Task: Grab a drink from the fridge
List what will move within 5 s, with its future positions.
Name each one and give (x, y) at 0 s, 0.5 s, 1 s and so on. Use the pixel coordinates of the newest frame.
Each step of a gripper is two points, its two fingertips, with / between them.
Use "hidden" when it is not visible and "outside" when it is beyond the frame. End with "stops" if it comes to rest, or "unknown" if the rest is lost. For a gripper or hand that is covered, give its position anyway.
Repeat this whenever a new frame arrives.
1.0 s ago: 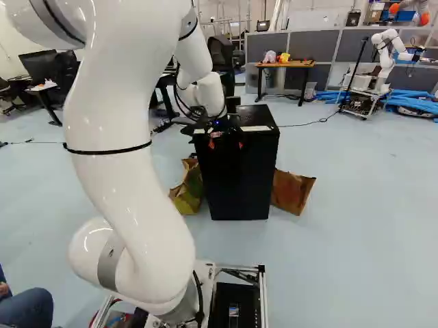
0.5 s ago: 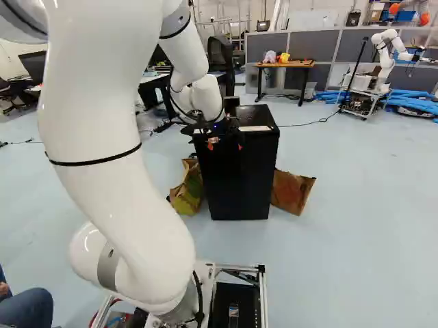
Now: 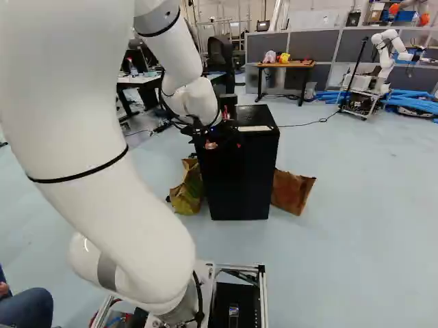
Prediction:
robot gripper: (207, 145)/(239, 146) (203, 138)/(233, 139) (202, 124)/(230, 125) (205, 114)/(231, 115) (208, 114)/(232, 115) (211, 113)/(234, 114) (212, 113)/(236, 114) (217, 112)/(233, 113) (220, 112)/(230, 113) (219, 107)/(229, 108) (218, 105)/(228, 105)

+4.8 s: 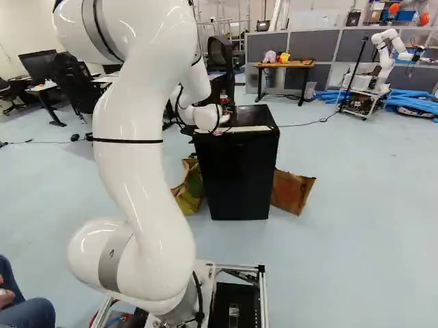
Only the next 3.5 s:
red drink can: (223, 104) (222, 104) (221, 105) (217, 110) (212, 115) (206, 128) (202, 140) (200, 146)
robot gripper: (218, 105)/(229, 105) (217, 105)/(227, 106) (215, 106)/(226, 106) (211, 110)/(222, 111) (206, 115)/(218, 116) (200, 127)/(213, 128) (195, 140)/(209, 140) (193, 145)/(208, 146)

